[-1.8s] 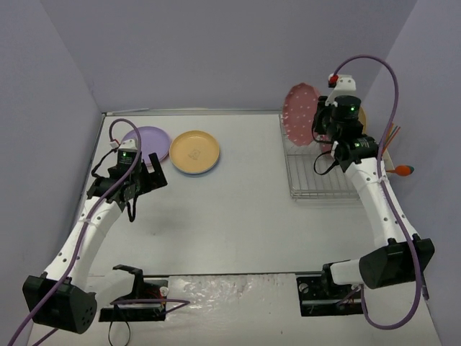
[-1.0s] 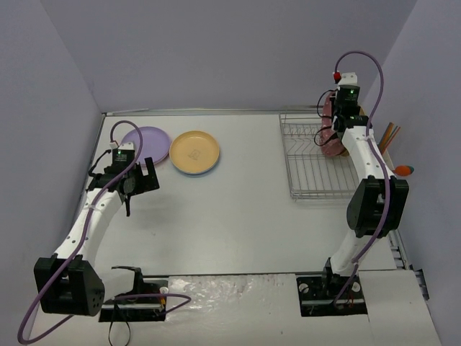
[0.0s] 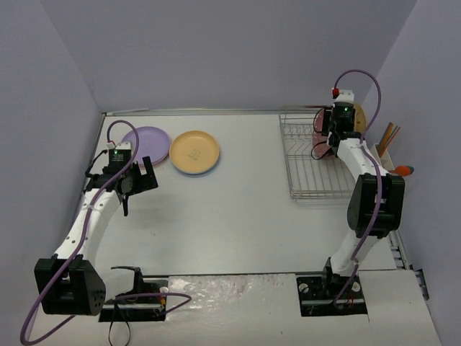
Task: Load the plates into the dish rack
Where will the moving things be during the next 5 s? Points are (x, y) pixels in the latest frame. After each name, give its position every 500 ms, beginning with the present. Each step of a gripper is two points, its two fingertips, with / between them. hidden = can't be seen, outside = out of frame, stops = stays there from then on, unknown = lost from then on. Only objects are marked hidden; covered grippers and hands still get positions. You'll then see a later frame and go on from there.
yellow plate: (194, 152) (194, 152) (194, 152) (194, 152) (196, 159) (197, 175) (197, 178) (197, 178) (198, 178) (201, 176) (202, 175)
blue plate: (195, 155) (195, 155) (195, 155) (195, 155) (196, 161) (198, 177) (198, 180) (198, 180) (199, 180) (202, 179) (205, 179)
robot's left gripper: (126, 191)/(153, 184) (134, 195)/(159, 184) (156, 175)/(178, 161) (165, 172)/(182, 163) (179, 188)/(192, 182) (167, 195)/(181, 190) (168, 173)/(179, 172) (166, 168)/(176, 169) (173, 172)/(180, 173) stops
robot's right gripper: (330, 128)/(342, 129) (325, 105)/(353, 108) (289, 139)/(311, 142) (285, 153)/(306, 155) (284, 154)/(305, 156) (283, 155)/(303, 157) (276, 160)/(296, 161) (276, 162)/(295, 161) (275, 162)/(295, 162) (273, 163)/(293, 162) (255, 173)/(275, 171)

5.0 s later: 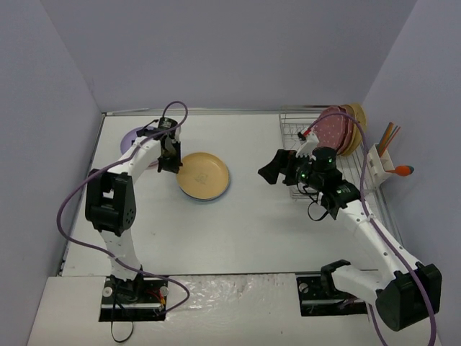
yellow plate: (202, 175) (203, 171) (207, 171) (210, 166) (213, 164) (255, 136) hidden hidden (317, 131) stops
robot's left gripper: (176, 173)/(178, 172) (180, 175)/(182, 174) (179, 176)/(180, 175) (181, 173)/(182, 172) (184, 178)/(185, 177) (165, 187)/(184, 176) (136, 193)/(163, 186) (132, 192)/(159, 185) (135, 193)/(162, 186) (147, 199)/(172, 191) (168, 196)/(190, 187)
robot's right gripper: (259, 171)/(279, 170) (233, 177)/(252, 180) (224, 174)/(242, 182) (220, 170)/(235, 178) (229, 165)/(232, 166) (271, 137)/(275, 138) (339, 109)/(344, 109) (336, 116)/(340, 115) (328, 126)/(332, 126) (316, 125)/(340, 125) (301, 126)/(328, 131)

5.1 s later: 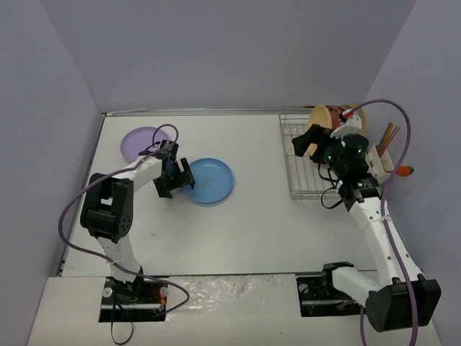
blue plate: (207, 180) (210, 181) (213, 175) (218, 168) (220, 167) (220, 162) (171, 188) (172, 193) (174, 197) (181, 192) (192, 186)
robot's left gripper: (173, 196)/(193, 187) (187, 191)/(190, 190) (189, 188)/(191, 186) (193, 180)/(195, 179) (195, 180)/(197, 179) (172, 184)/(195, 175) (126, 199)/(154, 190) (143, 200)/(167, 189) (140, 216)/(160, 203) (156, 207)/(158, 206) (175, 198)/(176, 197)
robot's right gripper: (294, 139)/(319, 144) (284, 157)/(306, 161) (253, 171)/(270, 177) (238, 168)/(253, 173) (238, 170)/(240, 171) (249, 156)/(252, 156) (320, 112)/(322, 112) (261, 161)/(277, 159) (253, 172)/(271, 167) (248, 175)/(265, 171) (225, 183)/(242, 184)

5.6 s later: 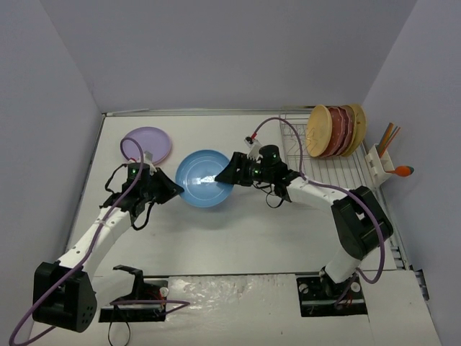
blue plate: (205, 178) (207, 180) (230, 162) (308, 110) hidden (311, 127) (311, 132) stops
robot's left gripper: (181, 190)/(183, 189) (180, 191)/(185, 188) (153, 184)/(176, 173) (121, 197)/(148, 188) (117, 199)/(145, 191) (117, 199)/(145, 191) (117, 199)/(145, 191) (125, 201)/(149, 187) (125, 167)/(141, 150) (127, 167)/(139, 155) (132, 164)/(135, 162)
robot's right gripper: (216, 178)/(226, 180) (219, 179)/(222, 180) (240, 160)/(243, 160) (324, 112)/(328, 112) (326, 117)/(330, 117) (320, 126)/(324, 125) (310, 126)/(327, 126) (300, 112)/(331, 113) (274, 154)/(299, 152) stops

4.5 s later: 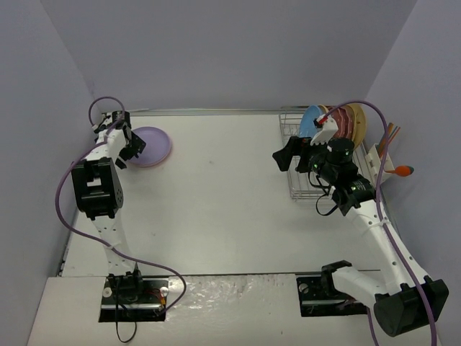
purple plate: (145, 146) (145, 146) (158, 151) (180, 155) (194, 154) (202, 158) (208, 158) (233, 147) (305, 110) hidden hidden
pink plate: (147, 149) (147, 149) (159, 154) (183, 166) (195, 172) stops
robot's left gripper: (126, 167)/(140, 153) (131, 164)/(135, 161) (140, 168)/(141, 167) (165, 176)/(166, 175) (167, 164)/(168, 163) (177, 169)/(178, 168) (177, 170)/(178, 169) (151, 181)/(174, 172) (117, 195)/(146, 187) stops
robot's right gripper: (274, 154)/(298, 151) (274, 154)/(298, 152) (274, 156)/(297, 154) (266, 160)/(288, 158) (247, 163)/(266, 164) (220, 154)/(237, 157) (224, 157)/(226, 157) (250, 144)/(254, 143) (319, 111)/(323, 111) (312, 119)/(316, 118) (321, 109)/(325, 109)

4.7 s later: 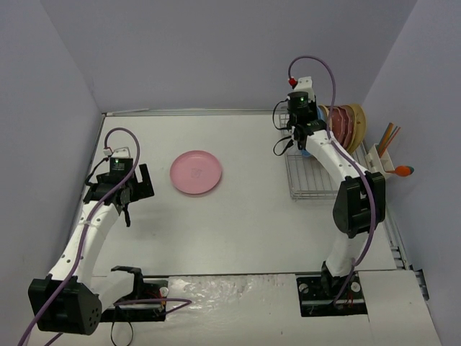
pink plate: (196, 172) (196, 172) (196, 172) (196, 172) (196, 172) (196, 172) (198, 172) (206, 170) (213, 171) (218, 170) (223, 167)
robot's left gripper: (117, 198)/(146, 191) (116, 198)/(145, 190) (117, 198)/(145, 190) (124, 199)/(152, 191) (146, 202)/(169, 190) (163, 189)/(179, 177) (176, 184)/(179, 182) (183, 185)/(185, 184) (188, 178)/(190, 177) (193, 179)/(194, 178) (195, 179)/(198, 177)
robot's right gripper: (313, 117)/(317, 116) (323, 111)/(327, 110) (315, 127)/(319, 126) (303, 128)/(321, 128) (301, 110)/(333, 111) (284, 155)/(309, 154) (280, 158)/(304, 157) (254, 167)/(274, 169) (237, 166)/(255, 170) (232, 165)/(246, 167) (240, 164)/(242, 164)

